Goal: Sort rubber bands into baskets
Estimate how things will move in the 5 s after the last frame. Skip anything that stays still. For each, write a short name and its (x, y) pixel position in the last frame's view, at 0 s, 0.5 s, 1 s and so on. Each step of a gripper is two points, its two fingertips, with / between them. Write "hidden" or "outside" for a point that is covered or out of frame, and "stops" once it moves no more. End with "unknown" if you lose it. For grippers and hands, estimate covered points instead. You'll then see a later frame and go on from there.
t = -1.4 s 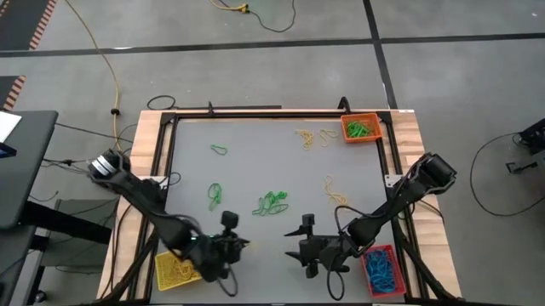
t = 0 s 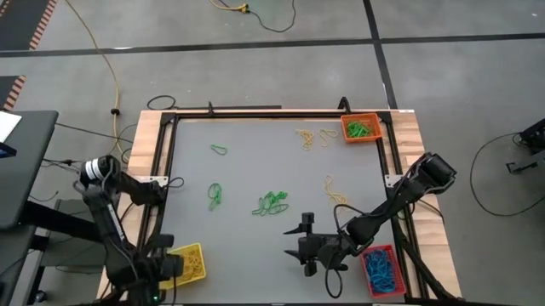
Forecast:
green rubber band: (215, 195) (215, 195) (215, 195) (215, 195) (215, 195) (215, 195) hidden hidden (238, 212) (240, 218) (245, 226)
green rubber band: (215, 194) (215, 194) (215, 194) (215, 194) (215, 194) (215, 194) hidden hidden hidden hidden (241, 228)
green rubber band: (214, 201) (214, 201) (214, 201) (214, 201) hidden hidden hidden hidden hidden hidden (241, 230)
robot's left gripper: (174, 266)/(174, 267) (177, 260)/(176, 272) (184, 255)/(182, 269) (210, 223)/(212, 237) (212, 198)/(216, 210) (209, 193)/(214, 202) (217, 202)/(217, 203) (234, 212)/(234, 212) (230, 207)/(230, 207) (241, 223)/(241, 223) (241, 228)/(241, 228)
robot's right gripper: (285, 250)/(284, 233) (285, 250)/(284, 233) (285, 250)/(284, 233) (285, 250)/(285, 233) (286, 249)/(286, 232) (286, 249)/(286, 232) (287, 249)/(287, 232) (285, 247)/(286, 230) (282, 243)/(283, 226) (275, 241)/(275, 224) (260, 235)/(259, 219)

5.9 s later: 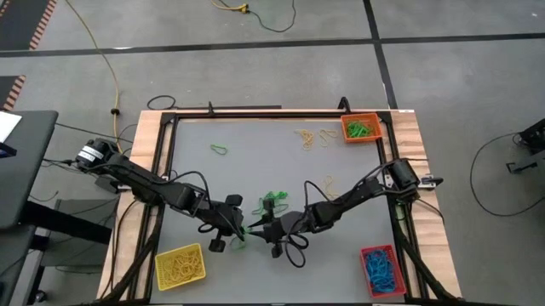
green rubber band: (246, 230) (246, 231) (246, 230) (254, 218) (267, 197) (287, 176) (316, 157) (344, 138) (357, 130) stops
robot's left gripper: (244, 233)/(244, 233) (245, 234)/(245, 234) (247, 231)/(247, 232) (246, 212)/(246, 221) (241, 210)/(242, 219) (246, 208)/(247, 217) stops
robot's right gripper: (249, 233)/(249, 227) (249, 232)/(249, 229) (250, 231)/(250, 231) (254, 223)/(254, 223) (265, 197)/(265, 197) (293, 155)/(293, 155) (338, 124)/(339, 124) (361, 122)/(361, 121) (366, 123)/(368, 122) (363, 125)/(371, 119) (344, 143)/(351, 136)

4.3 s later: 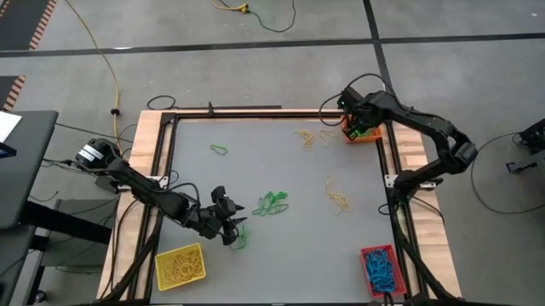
green rubber band: (239, 237) (239, 237) (239, 237) (239, 237) (239, 237) (239, 237) hidden hidden (260, 225) (264, 225) (265, 224)
green rubber band: (241, 238) (241, 238) (241, 238) (241, 238) (241, 238) (241, 238) hidden hidden (262, 247) stops
robot's left gripper: (245, 209)/(247, 218) (245, 209)/(247, 218) (245, 209)/(247, 218) (245, 209)/(247, 218) (242, 214)/(244, 222) (234, 228)/(234, 237) (240, 236)/(240, 240) (242, 220)/(242, 220) (258, 217)/(258, 217) (262, 219)/(262, 219) (264, 220)/(264, 220)
robot's right gripper: (364, 125)/(370, 120) (353, 133)/(361, 127) (334, 163)/(339, 155) (328, 191)/(332, 182) (320, 213)/(323, 203) (310, 227)/(312, 216) (306, 226)/(307, 215) (302, 223)/(304, 212) (286, 229)/(287, 217) (267, 229)/(267, 217) (266, 227)/(266, 217)

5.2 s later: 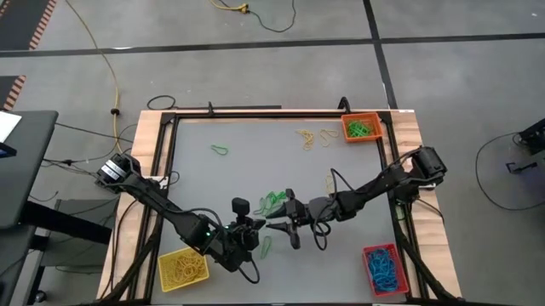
green rubber band: (266, 223) (269, 211) (284, 182) (314, 146) (344, 129) (355, 126) (357, 128) (358, 129) hidden (358, 129) (358, 129)
robot's left gripper: (265, 221)/(265, 221) (265, 221)/(265, 222) (256, 218)/(258, 226) (257, 227)/(259, 235) stops
robot's right gripper: (266, 225)/(266, 217) (268, 217)/(268, 216) (284, 178)/(284, 178) (315, 139)/(315, 139) (344, 115)/(344, 115) (359, 108)/(360, 108) (358, 113)/(364, 110) (351, 115)/(362, 110) (333, 127)/(342, 119) (314, 160)/(319, 149) (306, 198)/(307, 184)

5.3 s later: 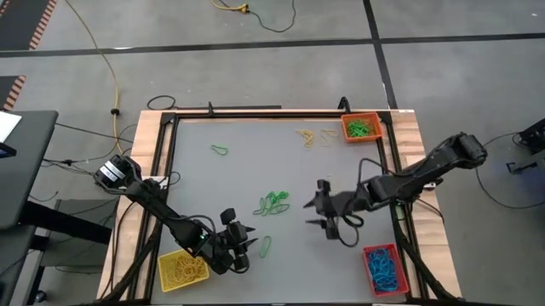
robot's right gripper: (306, 221)/(304, 207) (295, 241)/(291, 226) (275, 247)/(271, 233) (268, 248)/(264, 236) (271, 245)/(271, 245) (284, 217)/(284, 217) (311, 163)/(311, 163) (344, 131)/(344, 130) (361, 123)/(362, 122) (362, 128)/(364, 127) (356, 127)/(368, 121)

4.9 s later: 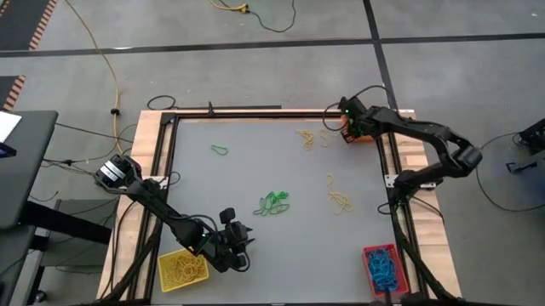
green rubber band: (260, 207) (260, 207) (260, 207) (260, 207) (260, 207) (260, 207) hidden (265, 215) (267, 216) (268, 210) (283, 194)
robot's left gripper: (253, 231)/(255, 238) (252, 229)/(254, 237) (247, 222)/(250, 229) (250, 210)/(253, 217) (254, 208)/(256, 215) (259, 208)/(260, 211) (257, 205)/(257, 205) (264, 222)/(264, 222) (266, 228)/(266, 228) (265, 220)/(265, 220) (256, 201)/(258, 209)
robot's right gripper: (357, 128)/(367, 123) (352, 123)/(365, 116) (336, 138)/(346, 129) (318, 171)/(324, 158) (319, 204)/(320, 189) (309, 228)/(309, 211) (290, 227)/(292, 212) (273, 231)/(272, 215) (268, 221)/(267, 208) (268, 214)/(268, 214) (287, 181)/(287, 181)

